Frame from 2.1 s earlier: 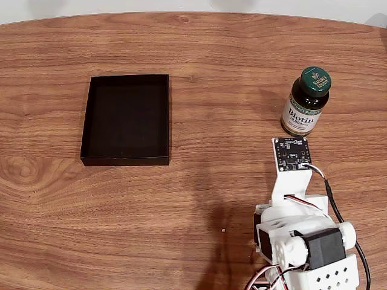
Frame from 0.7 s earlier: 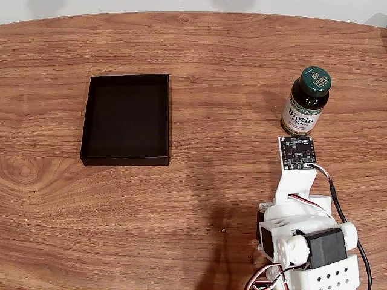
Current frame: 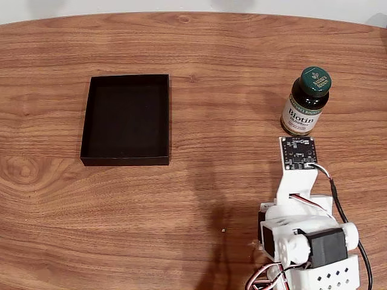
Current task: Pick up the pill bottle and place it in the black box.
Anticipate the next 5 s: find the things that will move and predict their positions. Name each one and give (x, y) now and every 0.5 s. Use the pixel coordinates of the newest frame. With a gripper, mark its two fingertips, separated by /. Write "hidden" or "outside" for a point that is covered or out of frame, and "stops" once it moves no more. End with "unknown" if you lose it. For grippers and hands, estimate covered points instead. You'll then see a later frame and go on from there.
gripper: (273, 144)/(273, 144) (283, 143)/(283, 149) (280, 141)/(279, 158) (292, 132)/(290, 155) (309, 108)/(305, 138) (317, 88)/(313, 117) (320, 91)/(315, 120) (319, 94)/(314, 121) (334, 80)/(329, 106) (332, 71)/(327, 97) (342, 66)/(340, 91)

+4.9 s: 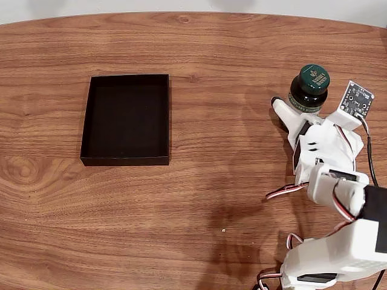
green-capped pill bottle: (305, 99) (305, 99) (305, 99) (305, 99) (305, 98) (309, 92) (308, 91) (298, 99) (279, 94) (243, 89) (213, 89)
gripper: (342, 66)/(340, 91) (347, 64)/(344, 88) (338, 63)/(331, 86) (341, 55)/(334, 75) (338, 60)/(331, 81) (336, 61)/(331, 76) (331, 59)/(327, 72) (321, 66)/(317, 80) (304, 53)/(299, 66) (264, 44)/(257, 58) (231, 46)/(225, 60)

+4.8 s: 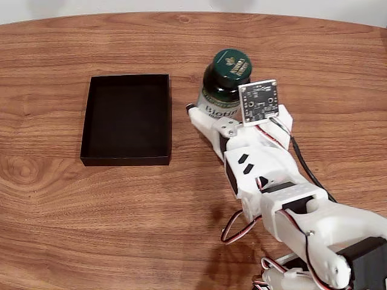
green-capped pill bottle: (222, 88) (199, 91) (177, 92) (155, 93) (129, 95) (117, 95) (120, 101) (126, 99) stops
gripper: (242, 43)/(235, 57) (216, 43)/(209, 58) (199, 44)/(192, 59) (166, 45)/(159, 60) (140, 49)/(134, 63) (129, 52)/(124, 66) (132, 61)/(128, 74) (140, 61)/(136, 74) (140, 62)/(136, 74) (142, 63)/(137, 74) (145, 61)/(140, 74)

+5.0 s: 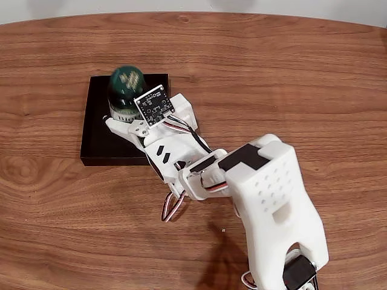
gripper: (145, 61)/(140, 74) (153, 65)/(148, 81) (161, 70)/(156, 86) (186, 65)/(181, 81) (224, 63)/(220, 77) (255, 68)/(251, 82) (258, 82)/(255, 96) (262, 98)/(262, 100) (269, 126)/(269, 126) (274, 143)/(274, 144) (284, 146)/(284, 148)

